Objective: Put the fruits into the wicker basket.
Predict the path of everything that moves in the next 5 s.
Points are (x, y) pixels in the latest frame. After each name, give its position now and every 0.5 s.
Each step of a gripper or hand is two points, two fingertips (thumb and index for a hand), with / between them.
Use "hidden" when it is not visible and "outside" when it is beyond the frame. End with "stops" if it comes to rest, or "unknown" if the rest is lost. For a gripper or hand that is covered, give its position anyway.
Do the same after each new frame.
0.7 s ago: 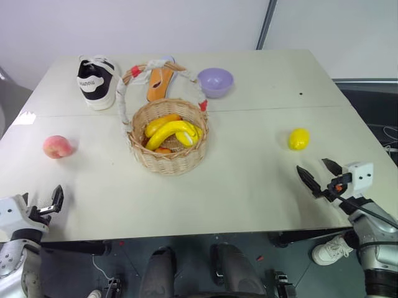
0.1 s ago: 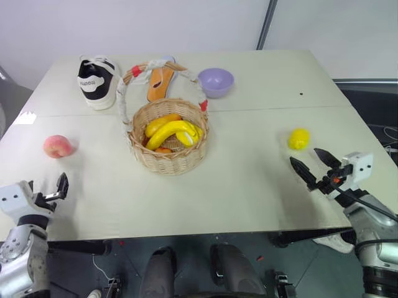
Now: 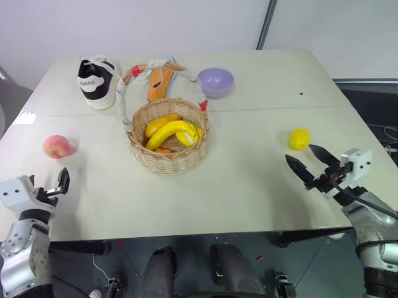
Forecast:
pink peach: (57, 147) (60, 144) (62, 143) (63, 141) (63, 138) (59, 131) (104, 129) (146, 132) (164, 137) (172, 138) (171, 138)
yellow lemon: (299, 139) (302, 141) (303, 142) (303, 142) (303, 142) (303, 142) hidden hidden (303, 141) (304, 139) (263, 131)
left gripper: (33, 175)/(65, 167) (26, 152)/(59, 148) (29, 138)/(62, 136) (42, 137)/(74, 137) (48, 136)/(76, 138) (46, 129)/(69, 131) (93, 127)/(110, 136) (144, 129)/(159, 148) (175, 131)/(189, 158) (187, 135)/(201, 164) (163, 135)/(177, 161)
right gripper: (285, 155)/(308, 145) (224, 167)/(239, 141) (198, 174)/(209, 142) (195, 174)/(207, 141) (192, 171)/(205, 137) (193, 168)/(206, 134) (213, 155)/(227, 122) (247, 143)/(265, 120) (281, 138)/(305, 128) (294, 136)/(318, 131) (251, 134)/(272, 124)

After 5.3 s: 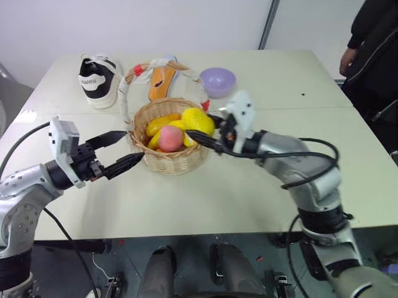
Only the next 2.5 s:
pink peach: (170, 138) (169, 138) (168, 138) (179, 123) (246, 87) (280, 96)
yellow lemon: (198, 122) (185, 127) (185, 140) (200, 133) (276, 111) (305, 122)
wicker fruit basket: (169, 129) (167, 129) (167, 129) (185, 116) (269, 92) (298, 105)
left gripper: (127, 132)/(145, 153) (129, 132)/(148, 152) (131, 127)/(150, 147) (136, 122)/(155, 141) (156, 117)/(174, 136) (172, 116)/(188, 135)
right gripper: (185, 132)/(205, 115) (178, 118)/(198, 105) (185, 111)/(203, 100) (218, 97)/(227, 95) (304, 83)/(312, 81) (331, 92)/(339, 94)
human hand: (345, 71)/(343, 76) (348, 79)/(344, 82) (358, 91)/(352, 91) (372, 102)/(365, 101) (385, 106)/(377, 105) outside

